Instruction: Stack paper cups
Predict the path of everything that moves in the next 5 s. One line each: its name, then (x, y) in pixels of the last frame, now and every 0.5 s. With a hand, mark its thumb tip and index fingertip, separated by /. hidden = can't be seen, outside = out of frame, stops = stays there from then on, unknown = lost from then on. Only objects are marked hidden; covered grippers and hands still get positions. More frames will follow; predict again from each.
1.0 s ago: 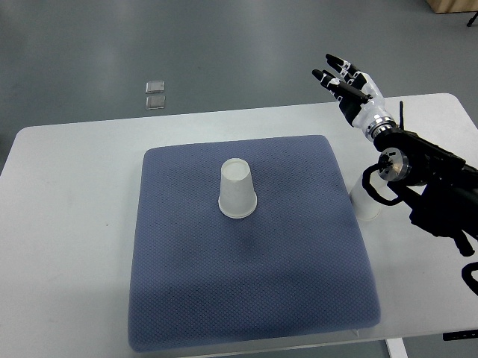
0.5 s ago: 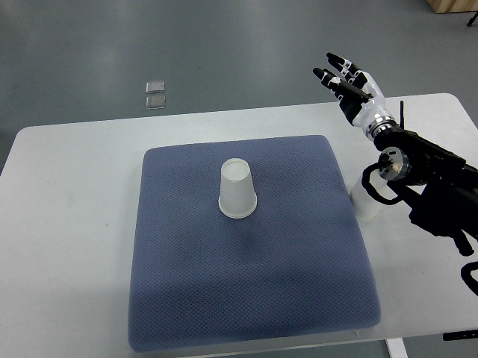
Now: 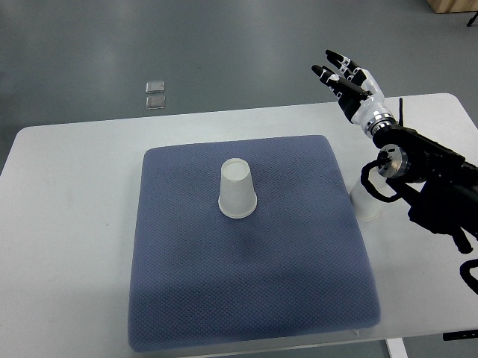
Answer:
white paper cup: (369, 194) (369, 194) (369, 194) (369, 194) (369, 194) (369, 194) (369, 193) (372, 193) (377, 194) (378, 196) (373, 173)
five-fingered robot hand: (328, 82)/(326, 51) (321, 80)/(319, 48) (314, 78)/(311, 44) (307, 76)/(304, 41) (342, 122)/(325, 96) (376, 168)/(347, 151) (388, 187)/(356, 172) (392, 197)/(361, 182) (394, 204)/(364, 188) (382, 200)/(361, 189) (377, 177)/(358, 167)

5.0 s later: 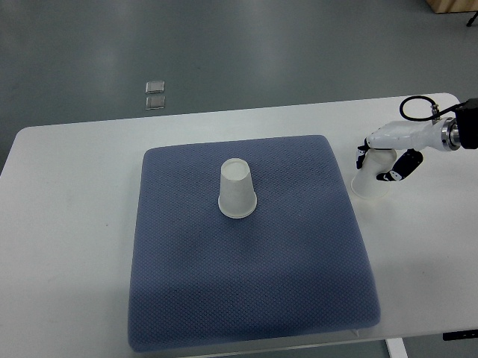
white paper cup: (373, 173) (328, 161) (282, 148) (249, 146) (242, 154) (242, 155) (242, 157) (238, 162) (238, 180) (238, 184) (238, 184)
five-fingered robot hand: (377, 177)/(358, 167) (333, 165)/(312, 155) (288, 152)/(266, 144) (256, 150)/(232, 142) (249, 157)/(226, 150) (250, 159)/(227, 152) (248, 161)/(226, 154) (256, 166)/(223, 154) (260, 162)/(223, 147) (272, 102)/(249, 70) (300, 63)/(298, 26)

